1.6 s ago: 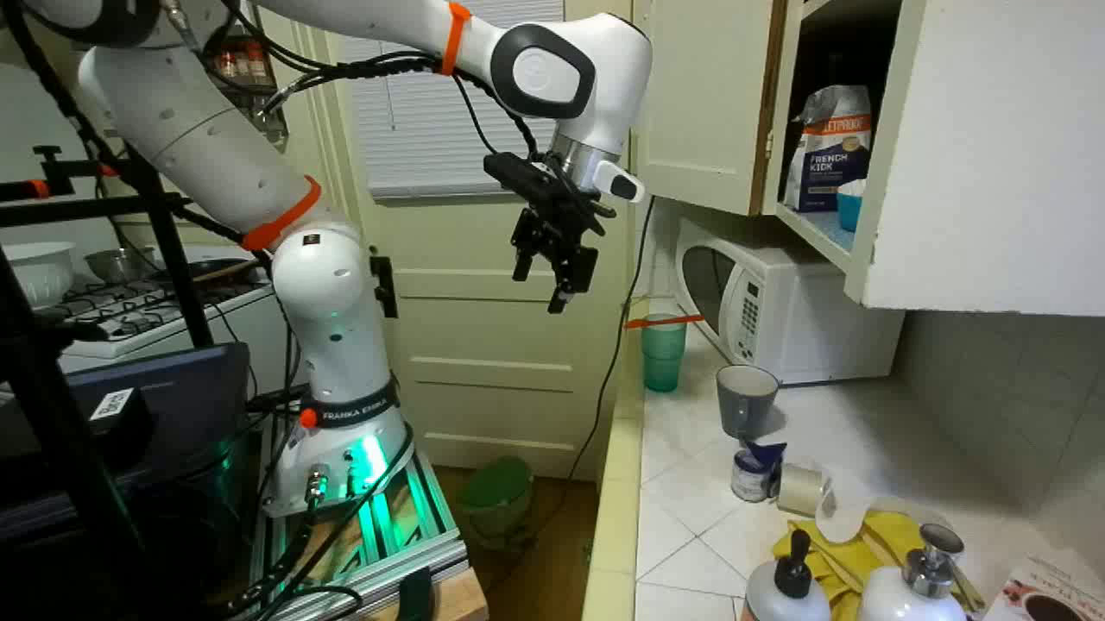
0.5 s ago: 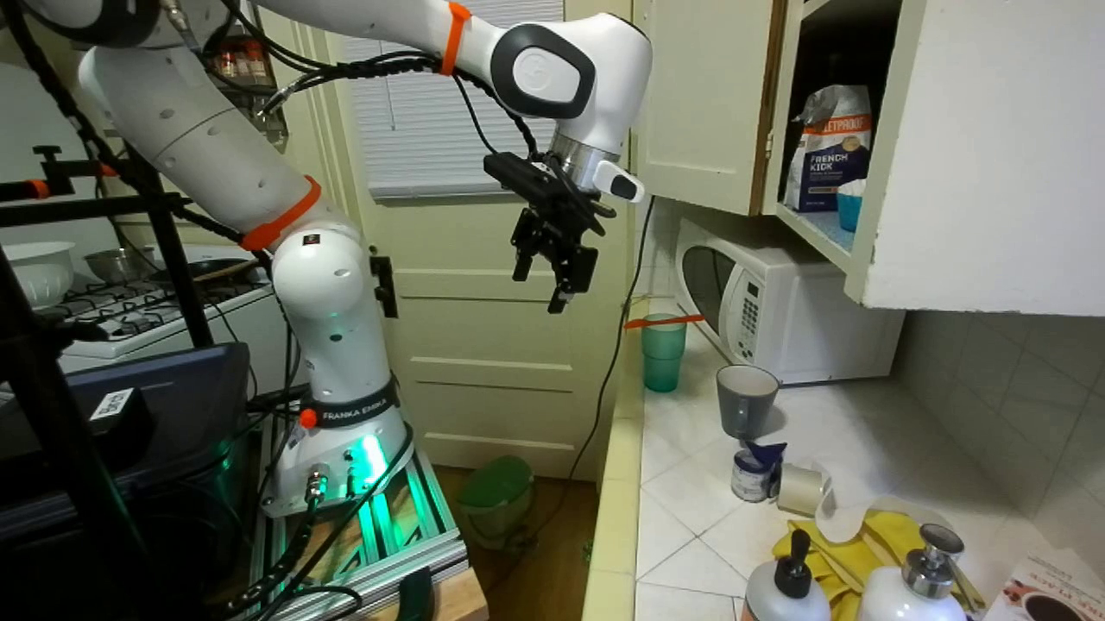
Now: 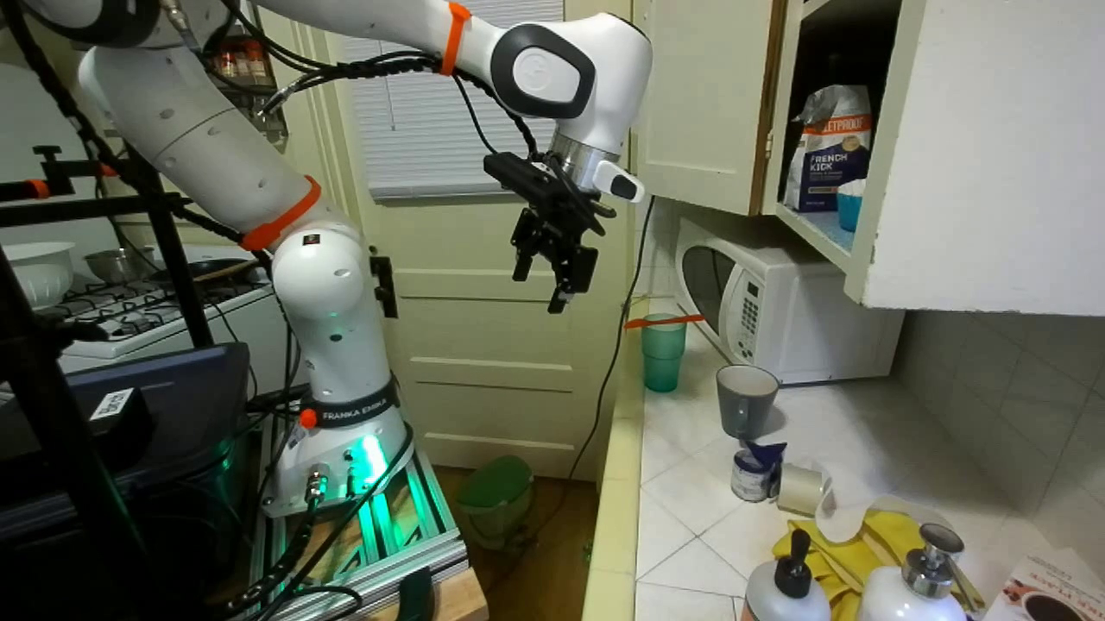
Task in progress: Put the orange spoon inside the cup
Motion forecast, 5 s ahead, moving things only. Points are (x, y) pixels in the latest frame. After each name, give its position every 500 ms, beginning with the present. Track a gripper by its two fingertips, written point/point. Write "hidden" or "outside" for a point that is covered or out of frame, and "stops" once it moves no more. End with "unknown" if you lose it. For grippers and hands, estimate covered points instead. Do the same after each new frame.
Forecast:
gripper: (554, 313)/(520, 284) (575, 318)/(542, 290) (657, 325)/(619, 304) (688, 320)/(656, 297) (693, 320)/(664, 295) (703, 329)/(681, 304) (708, 327)/(688, 302) (709, 327)/(691, 302) (706, 334)/(687, 310) (706, 330)/(699, 321) (709, 328)/(704, 322)

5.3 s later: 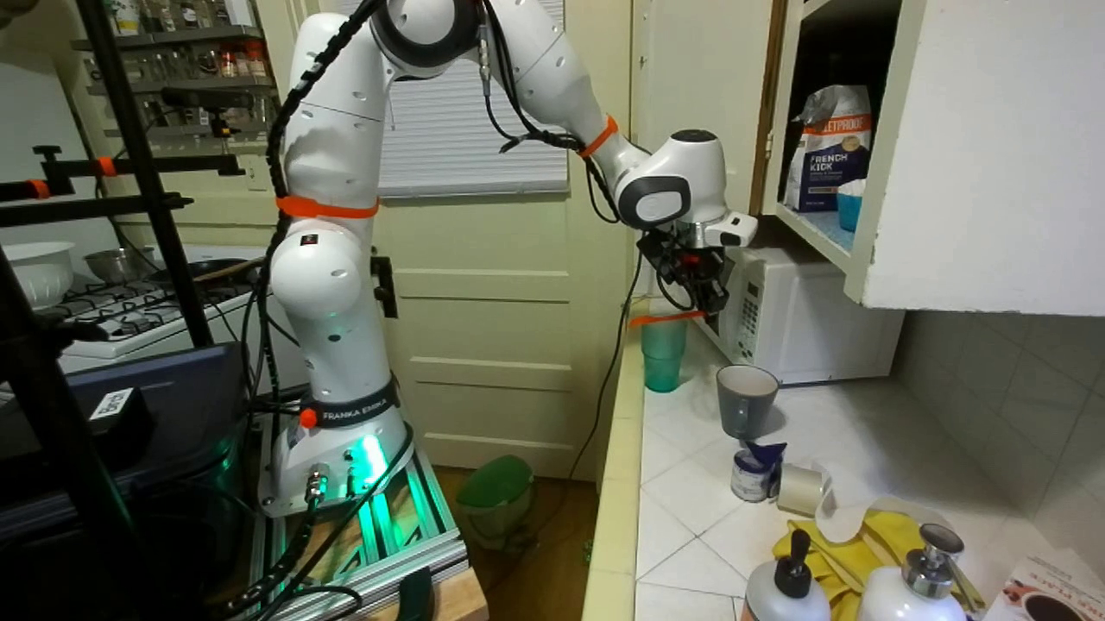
orange spoon: (666, 317) (679, 302) (682, 300) (681, 297) (679, 292) (688, 293) (690, 298) (688, 304) (687, 310) (681, 323) (675, 335)
gripper: (711, 323)/(705, 317) (723, 300)/(717, 294) (726, 293)/(719, 288) (724, 286)/(717, 281) (717, 274)/(710, 270) (730, 273)/(722, 269) (733, 278)/(726, 274) (730, 288)/(723, 284) (724, 293)/(717, 288) (729, 296)/(712, 285) (727, 287)/(703, 271)

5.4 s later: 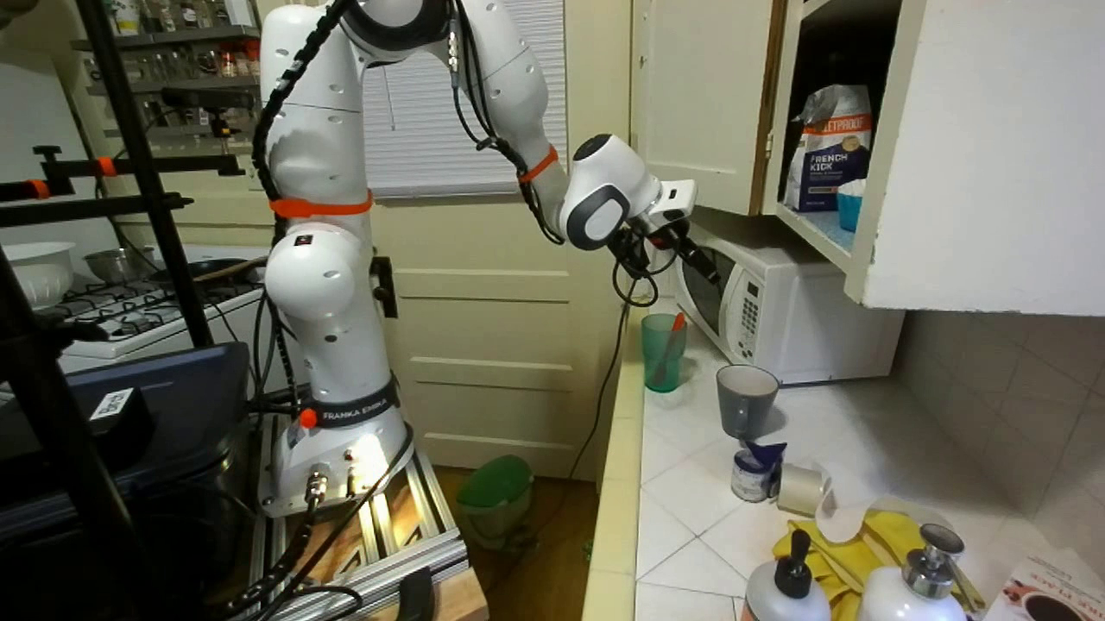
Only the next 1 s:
gripper: (716, 280)/(694, 262) (689, 280)/(671, 261) (687, 295)/(668, 275)

